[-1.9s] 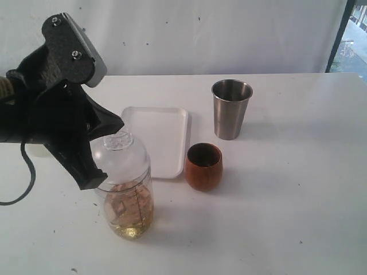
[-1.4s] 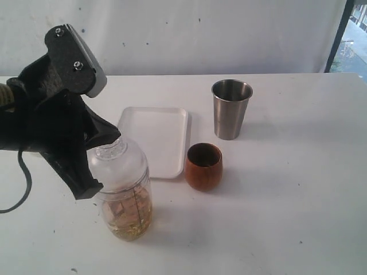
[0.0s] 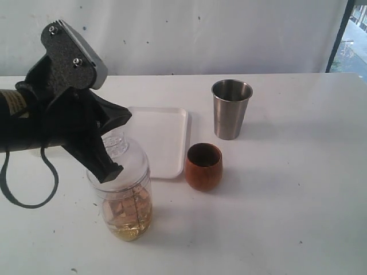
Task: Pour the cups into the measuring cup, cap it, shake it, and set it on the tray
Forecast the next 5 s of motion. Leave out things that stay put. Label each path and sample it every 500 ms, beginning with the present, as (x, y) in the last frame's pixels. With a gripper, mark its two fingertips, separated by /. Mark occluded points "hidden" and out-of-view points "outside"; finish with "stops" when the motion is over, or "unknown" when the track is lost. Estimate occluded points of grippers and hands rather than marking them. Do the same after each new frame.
clear measuring shaker cup: (123, 201) (123, 201) (123, 201) (123, 201) (123, 201) (123, 201) (123, 201) (124, 200) (128, 199) (132, 198) (134, 191)
clear domed shaker lid: (118, 161) (118, 161) (118, 161) (118, 161) (118, 161) (118, 161) (118, 161) (118, 161) (123, 159) (127, 158) (131, 155)
robot's left gripper: (129, 121)/(129, 121) (126, 103)/(126, 103) (112, 121)/(112, 122) (123, 120)/(123, 120) (121, 92)/(121, 92) (117, 119)/(117, 120) (64, 116)/(64, 116) (62, 187)/(65, 190) (72, 194)/(114, 242) (111, 181)/(149, 225) (129, 161)/(168, 198)

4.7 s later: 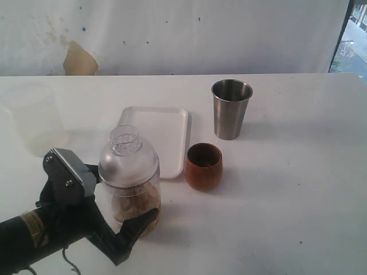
clear measuring shaker cup: (133, 197) (134, 188) (136, 178) (104, 123) (87, 107) (82, 108) (79, 105) (81, 106) (70, 108) (33, 83) hidden
clear domed shaker lid: (128, 158) (132, 153) (135, 149) (84, 75) (68, 50) (69, 49) (65, 44) (68, 42) (58, 41) (21, 17) hidden
robot's left gripper: (118, 173)/(157, 214) (129, 161)/(167, 198) (127, 159)/(160, 190) (95, 103)/(136, 114) (73, 98)/(111, 111) (75, 94)/(114, 106) (73, 94)/(113, 105) (58, 94)/(101, 106) (63, 86)/(108, 94) (27, 61)/(77, 70) outside

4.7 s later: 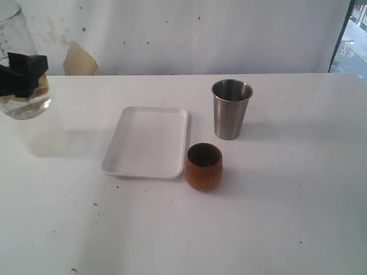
clear domed shaker lid: (2, 2) hidden hidden hidden (2, 56) (4, 60) (5, 62) (5, 65) (4, 66) (3, 65) (3, 64)
robot's left gripper: outside/(42, 60) outside outside outside outside outside outside outside outside outside outside

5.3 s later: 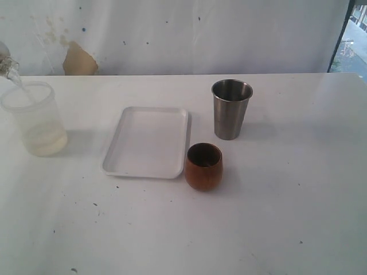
clear domed shaker lid: (2, 62) (2, 61) (3, 61) (4, 62) (8, 66) (13, 70) (12, 72) (12, 73) (13, 74) stops

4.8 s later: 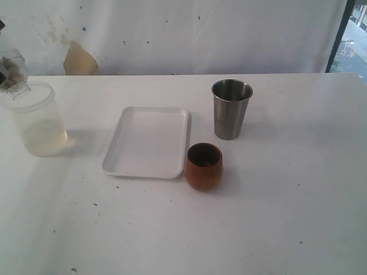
clear measuring shaker cup: (1, 48) (2, 52) (1, 14) (50, 17) (113, 66) (145, 109) (146, 118) (146, 121) (142, 122) stops
clear domed shaker lid: (13, 76) (15, 74) hidden hidden (139, 49) (143, 62) (144, 74) (141, 80) stops
robot's left gripper: outside outside outside outside (125, 61)/(155, 73) (135, 97)/(162, 111) (134, 97)/(166, 114) (131, 99)/(163, 116) (123, 99)/(158, 113) (102, 101)/(141, 116) (48, 90)/(52, 91)

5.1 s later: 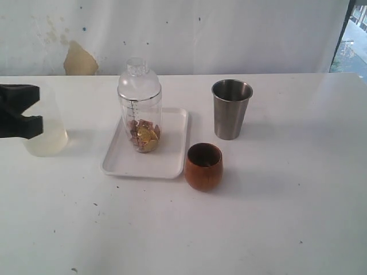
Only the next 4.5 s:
robot's left gripper: (32, 89)/(33, 89) outside outside outside outside outside outside outside stops

